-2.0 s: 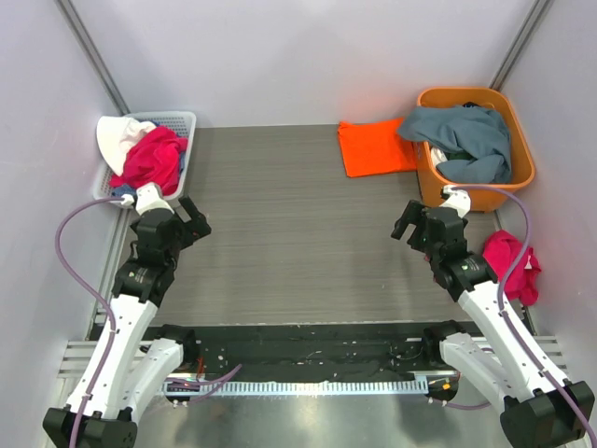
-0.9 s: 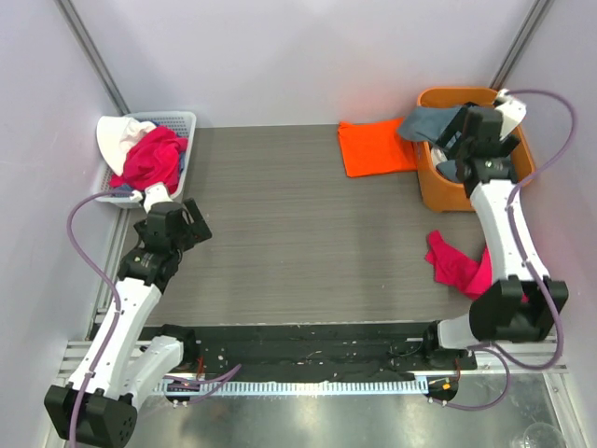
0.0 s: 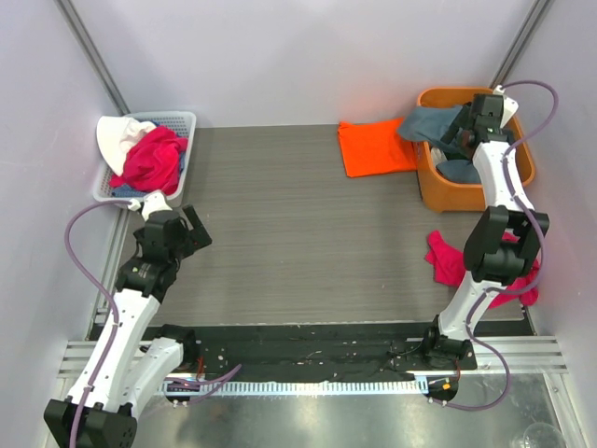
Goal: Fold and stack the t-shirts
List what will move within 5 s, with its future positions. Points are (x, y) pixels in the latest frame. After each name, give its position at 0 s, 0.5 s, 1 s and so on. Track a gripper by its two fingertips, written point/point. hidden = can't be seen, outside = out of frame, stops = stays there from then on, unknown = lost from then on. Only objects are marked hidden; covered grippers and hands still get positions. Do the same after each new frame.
blue-grey t-shirt: (464, 140) (463, 140) (427, 146) (336, 201) (308, 294) (308, 296) (308, 295) (308, 295) (308, 295) (306, 272) (307, 243)
robot's left gripper: (171, 245)/(202, 230) (170, 246)/(202, 231) (168, 240)/(200, 225) (163, 245)/(195, 229) (169, 254)/(200, 239) (198, 267)/(223, 250) (221, 290)/(243, 277) (223, 289)/(239, 279) (229, 287)/(234, 283) (229, 230)/(229, 230) (214, 189)/(214, 189)
robot's right gripper: (452, 142)/(480, 158) (461, 149)/(461, 149) (460, 93)/(461, 93) (372, 126)/(372, 126) (357, 254)/(358, 254) (357, 239)/(357, 239) (358, 239)/(358, 239) (360, 239)/(360, 239) (361, 240)/(361, 240) (367, 231)/(368, 231) (373, 203)/(374, 203)

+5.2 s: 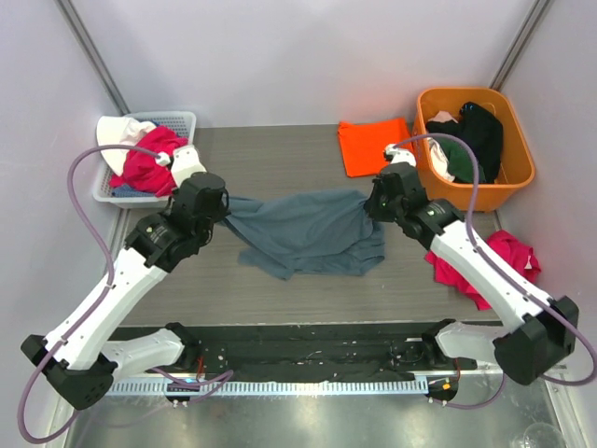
robot's left gripper: (215, 197)/(215, 197) (221, 206)/(221, 206) (220, 209)/(220, 209) (223, 217)/(223, 217) (222, 220)/(223, 220) (222, 221)/(222, 221) (222, 221)/(222, 221) (220, 226)/(221, 226) (221, 226)/(221, 226) (220, 226)/(221, 226) (218, 221)/(218, 221)
robot's right gripper: (370, 206)/(370, 206) (346, 177)/(347, 177) (336, 184)/(366, 185) (333, 241)/(349, 240) (322, 260)/(337, 258) (317, 267)/(332, 265) (317, 258)/(331, 256) (318, 260)/(332, 258) (321, 260)/(331, 258) (322, 262)/(330, 260) (324, 249)/(324, 249)

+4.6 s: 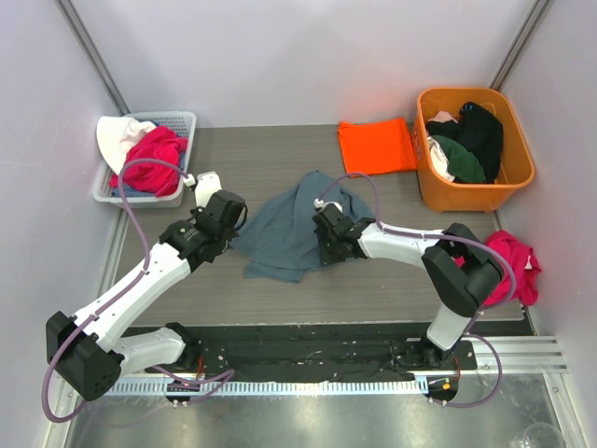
blue-grey t-shirt: (306, 228) (300, 231) (285, 221) (273, 205) (289, 190) (304, 189) (348, 205) (369, 231) (319, 211) stops
robot's left gripper: (220, 226)/(220, 226) (216, 210)/(216, 210) (175, 163)/(175, 163) (135, 138)/(135, 138) (148, 113)/(148, 113) (163, 121)/(163, 121) (214, 149)/(214, 149) (256, 163)/(256, 163) (229, 132)/(229, 132) (231, 132)/(231, 132) (233, 159)/(233, 159)
robot's right gripper: (324, 261)/(326, 260) (321, 232)/(321, 232) (378, 141)/(378, 141) (417, 107)/(417, 107) (426, 76)/(426, 76) (461, 96)/(461, 96) (535, 112)/(535, 112) (408, 91)/(408, 91) (352, 109)/(352, 109) (333, 129)/(364, 129) (286, 214)/(317, 206)

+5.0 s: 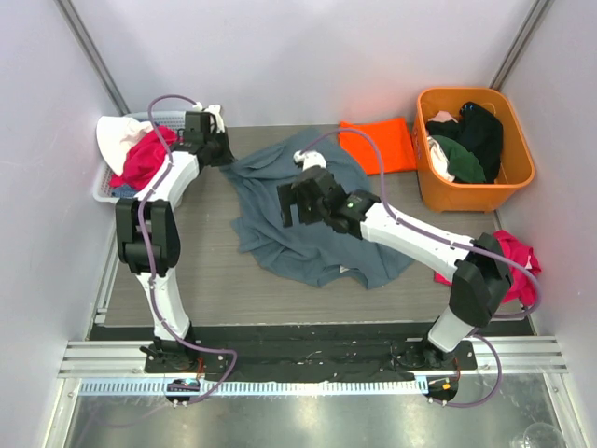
blue-grey t-shirt: (315, 212) (312, 219) (305, 229) (294, 237) (294, 237) (294, 237) (289, 234) (295, 221) stops
robot's left gripper: (233, 159)/(233, 159) (219, 168)/(219, 168) (204, 209)/(204, 209) (193, 223)/(193, 223) (195, 226)/(196, 226) (196, 225)/(196, 225) (195, 225)/(195, 225) (195, 224)/(195, 224) (199, 225)/(199, 225) (202, 223)/(202, 223) (201, 228)/(201, 228)
robot's right gripper: (286, 214)/(317, 206) (350, 210)/(384, 215) (365, 217)/(400, 225) (371, 218)/(405, 227) (355, 238)/(386, 243) (343, 249)/(372, 253) (352, 233)/(353, 233) (353, 186)/(361, 186) (340, 185)/(369, 187) (337, 263)/(365, 263) (331, 265)/(355, 265)

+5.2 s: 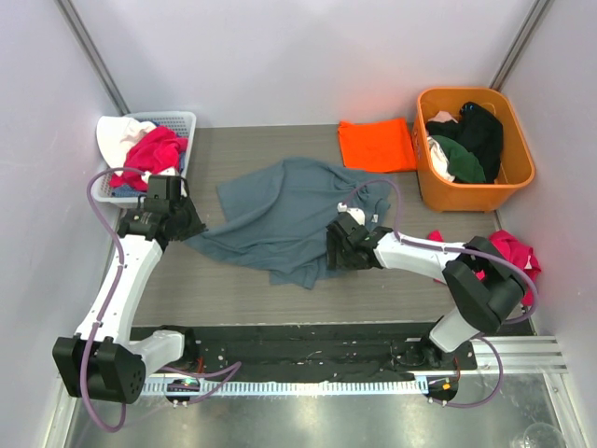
blue-grey t-shirt: (297, 221) (300, 220) (308, 215) (310, 210) (304, 205) (296, 213) (301, 229) stops
robot's left gripper: (201, 228)/(201, 228) (196, 227)/(196, 227) (191, 218)/(191, 218) (187, 216)/(187, 216) (186, 198)/(186, 198) (171, 199)/(171, 199) (191, 200)/(191, 200) (196, 191)/(196, 191) (198, 195)/(198, 195) stops
robot's right gripper: (331, 266)/(352, 265) (359, 266)/(359, 266) (403, 252)/(403, 252) (408, 235)/(408, 235) (385, 203)/(385, 203) (390, 211)/(390, 211) (383, 225)/(386, 225) (380, 209)/(406, 214) (381, 255)/(405, 262) (378, 264)/(397, 270) (379, 263)/(389, 266)

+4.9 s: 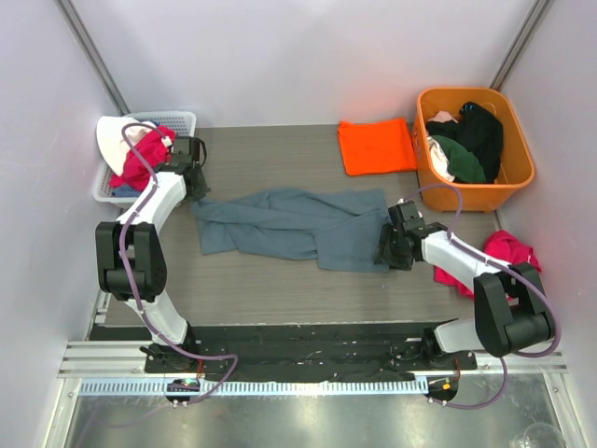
robot's left gripper: (197, 196)/(197, 196) (197, 196)/(197, 196) (187, 204)/(206, 198) (194, 225)/(213, 219) (202, 220)/(219, 214) (203, 224)/(219, 218) (209, 223)/(216, 221) (206, 215)/(212, 213) (202, 215)/(214, 212) (207, 224)/(215, 221) (210, 222)/(212, 222)
robot's right gripper: (377, 262)/(392, 267) (385, 262)/(385, 262) (397, 250)/(397, 250) (407, 244)/(407, 244) stops

